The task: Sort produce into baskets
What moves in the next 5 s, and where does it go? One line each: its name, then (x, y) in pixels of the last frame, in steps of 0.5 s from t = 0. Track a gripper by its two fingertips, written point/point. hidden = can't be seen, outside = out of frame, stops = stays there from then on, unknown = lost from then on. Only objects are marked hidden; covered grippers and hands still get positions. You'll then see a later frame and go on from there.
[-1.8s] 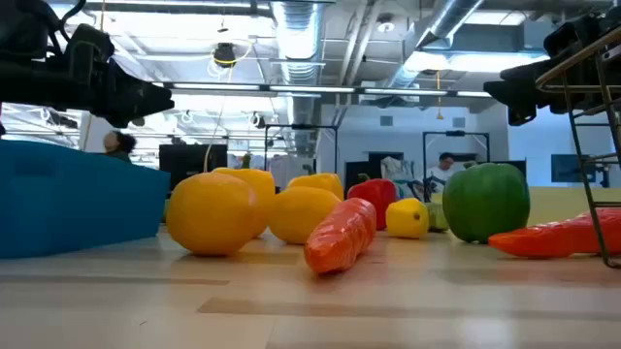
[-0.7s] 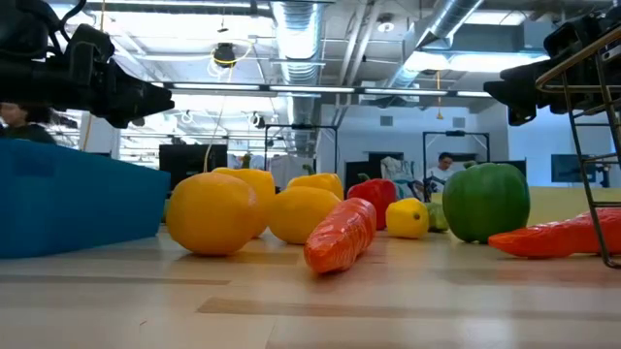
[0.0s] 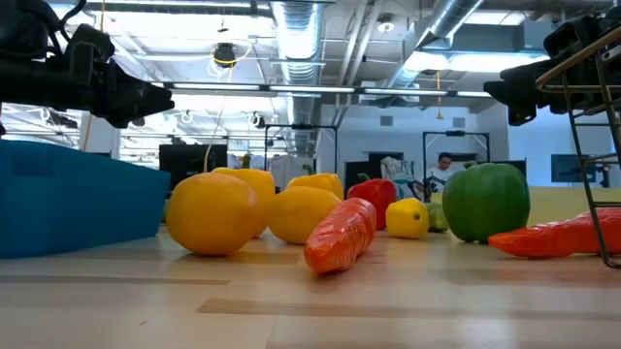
yellow bell pepper: (243, 203) (243, 203) (243, 203) (243, 203) (243, 203) (243, 203) (243, 203) (245, 202) (247, 202) (252, 195) (260, 184)
robot's left gripper: (173, 107)/(171, 99) (172, 109)/(174, 99) (166, 106)/(175, 87) (187, 118)/(203, 107) (258, 108)/(261, 92) (264, 114)/(260, 94) (250, 131)/(242, 103) (249, 173)/(241, 160) (252, 190)/(243, 184) (246, 205)/(239, 203) (258, 186)/(252, 182)

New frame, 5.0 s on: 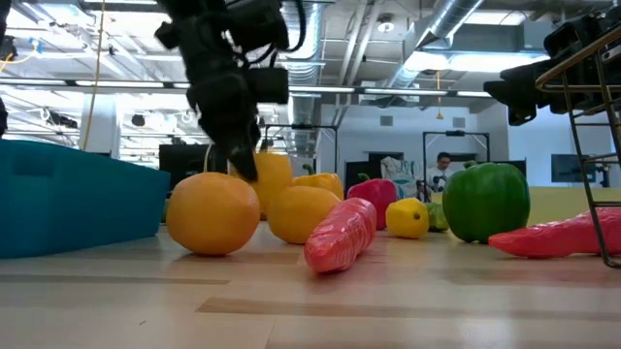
yellow bell pepper: (260, 184) (202, 114) (126, 120) (87, 159) (83, 171) (84, 173) (86, 174) hidden hidden hidden hidden
robot's left gripper: (258, 186)/(252, 182) (221, 105)/(215, 82) (116, 123)/(99, 110) (89, 174)/(70, 174) (79, 177)/(55, 175) (80, 177)/(67, 177) (82, 177)/(63, 177) (96, 159)/(76, 147) (228, 98)/(235, 65) (286, 82)/(301, 58) (305, 135)/(329, 123)

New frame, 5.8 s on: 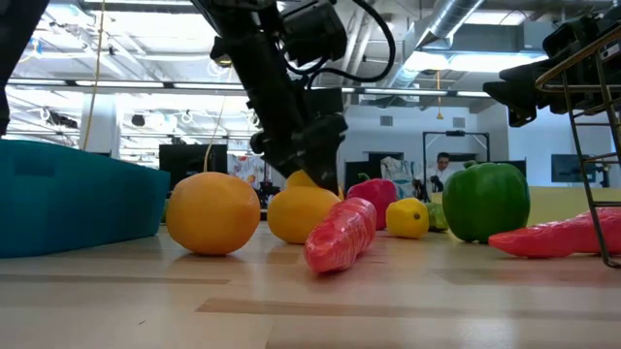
yellow bell pepper: (313, 199) (305, 174) (276, 143) (165, 80) (85, 73) (39, 116) (17, 145) hidden hidden hidden hidden
robot's left gripper: (306, 190)/(333, 197) (311, 192)/(332, 197) (287, 140)/(297, 138) (176, 84)/(178, 76) (93, 53)/(89, 39) (49, 119)/(47, 124) (21, 133)/(21, 144) (54, 133)/(55, 143) (86, 117)/(93, 120) (111, 115)/(121, 122) (135, 118)/(146, 123)
robot's right gripper: (500, 75)/(483, 89) (500, 75)/(483, 89) (500, 75)/(483, 89) (500, 75)/(483, 89) (500, 76)/(483, 89) (500, 76)/(483, 89) (500, 75)/(483, 89) (497, 66)/(482, 81) (495, 70)/(474, 97) (491, 31)/(466, 61) (479, 59)/(454, 89)

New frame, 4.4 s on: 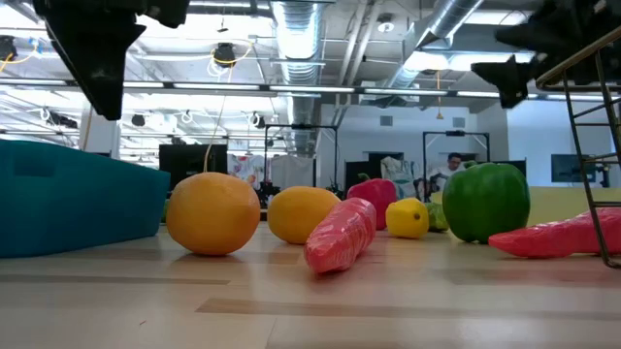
green bell pepper: (486, 203) (486, 203) (486, 203) (486, 203) (486, 203) (491, 202) (487, 193) (441, 154) (334, 87) (241, 57) (186, 37)
robot's left gripper: (106, 115)/(114, 121) (135, 118)/(145, 123) (138, 117)/(149, 123) (141, 116)/(153, 123) (141, 116)/(153, 123) (143, 117)/(156, 122) (145, 117)/(158, 122) (155, 100)/(171, 100) (168, 43)/(182, 24) (181, 38)/(199, 27) (186, 49)/(208, 48)
robot's right gripper: (494, 35)/(469, 66) (484, 59)/(460, 88) (461, 70)/(441, 99) (464, 101)/(437, 133) (483, 138)/(445, 163) (484, 168)/(448, 185) (501, 199)/(464, 208) (441, 138)/(414, 153) (322, 41)/(312, 66) (219, 22)/(222, 56) outside/(174, 39)

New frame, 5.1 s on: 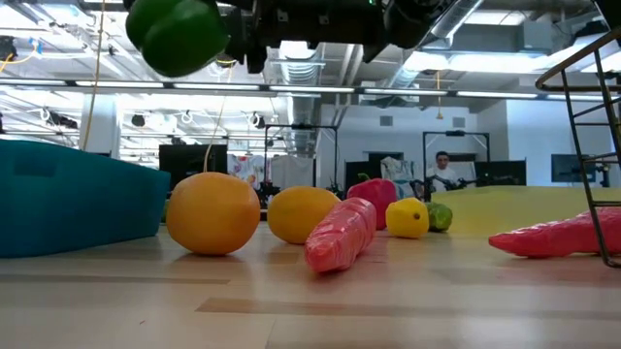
green bell pepper: (178, 34) (176, 27) (150, 31) (121, 37) (84, 70) (47, 123) (21, 160) hidden hidden hidden hidden
robot's left gripper: (189, 51)/(212, 50) (222, 47)/(245, 41) (234, 46)/(257, 38) (236, 26)/(258, 18) (240, 21)/(261, 8) (242, 21)/(262, 6) (242, 21)/(262, 6) (240, 24)/(259, 10) (218, 40)/(235, 30) (183, 98)/(198, 98) (152, 162)/(176, 169)
robot's right gripper: outside/(172, 32) outside/(172, 19) outside outside outside/(80, 52) (40, 46)/(72, 97) (38, 37)/(74, 98) (172, 37)/(183, 76) (298, 56)/(293, 85) (353, 38)/(349, 64) (382, 34)/(382, 55)

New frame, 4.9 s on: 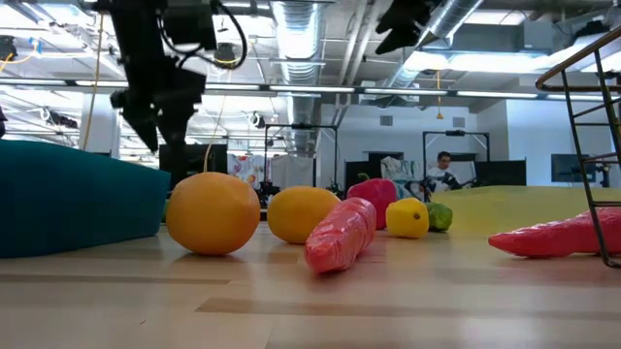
green cucumber: (197, 211) (197, 211) hidden (222, 178) (279, 97) hidden hidden (325, 0) (328, 1) (347, 20) (374, 52)
robot's left gripper: (156, 151)/(178, 157) (139, 196)/(166, 201) (134, 216)/(160, 220) (182, 202)/(192, 201) (266, 114)/(271, 102) (291, 61)/(295, 41) (315, 8)/outside outside (319, 4)/outside (326, 34)/outside (307, 74)/(312, 42)
robot's right gripper: (378, 32)/(377, 54) (386, 43)/(387, 63) (383, 41)/(381, 63) (382, 30)/(373, 52) (381, 11)/(363, 34) outside/(348, 3) outside outside outside (368, 0)/(358, 1) (432, 69)/(425, 72)

